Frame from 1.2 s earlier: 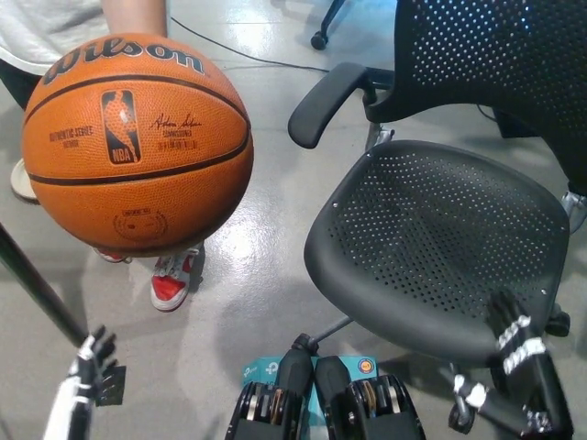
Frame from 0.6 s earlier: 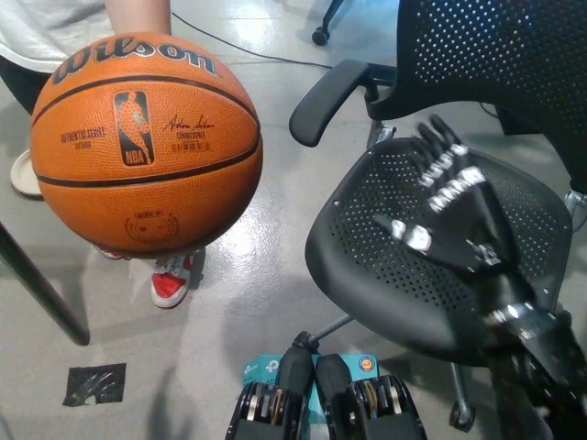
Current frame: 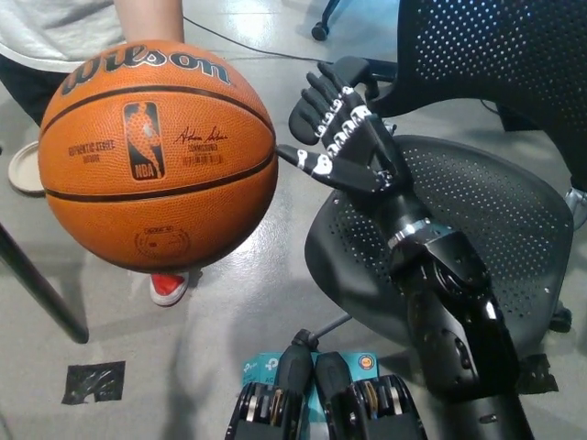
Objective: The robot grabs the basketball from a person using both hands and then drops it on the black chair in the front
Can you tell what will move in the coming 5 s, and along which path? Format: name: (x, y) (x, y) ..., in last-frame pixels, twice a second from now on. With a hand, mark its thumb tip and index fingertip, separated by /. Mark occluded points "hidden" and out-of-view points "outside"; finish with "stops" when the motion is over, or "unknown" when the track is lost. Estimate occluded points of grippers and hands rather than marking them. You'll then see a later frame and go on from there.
orange basketball: (158, 157) (132, 162) (146, 170) (143, 183) (171, 184) (201, 165) (282, 102) (387, 93) (434, 129) (434, 153) (440, 156)
left robot hand: outside (3, 147)/(11, 104) (16, 145)/(35, 108) (16, 158)/(30, 125) (61, 185)/(63, 162) (95, 161)/(94, 142) (175, 79)/(171, 62) (296, 46)/(283, 47) (364, 70)/(344, 85) (373, 90)/(353, 109) outside
right robot hand: (277, 149)/(300, 106) (254, 126)/(265, 92) (255, 159)/(260, 139) (246, 175)/(253, 147) (264, 151)/(269, 135) (298, 128)/(302, 112) (392, 74)/(397, 46) (491, 60)/(497, 47) (528, 99)/(534, 100) (522, 121)/(530, 126) outside
human hand: outside outside outside outside outside outside (243, 170)/(217, 217) (209, 150)/(184, 194) (149, 124)/(132, 154) (94, 109)/(97, 127) (94, 107)/(100, 125)

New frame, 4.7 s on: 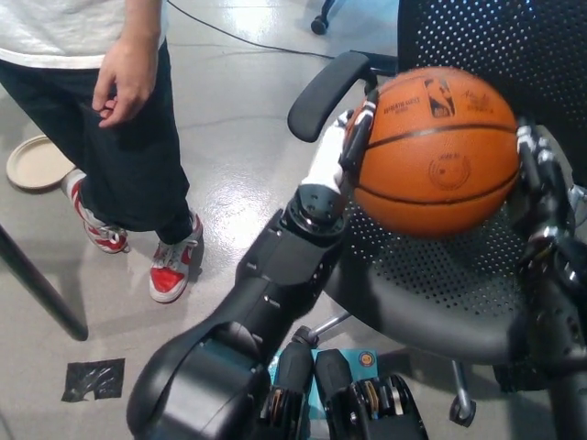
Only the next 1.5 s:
orange basketball: (434, 152) (444, 159) (473, 164) (478, 168)
left robot hand: (373, 92)/(354, 109) outside (207, 18)/(199, 0) (181, 155)/(171, 140)
right robot hand: (521, 118)/(531, 123) outside outside (482, 314)/(536, 269)
human hand: (96, 108)/(101, 126) (93, 106)/(99, 124) (93, 94)/(102, 112) (91, 87)/(105, 106)

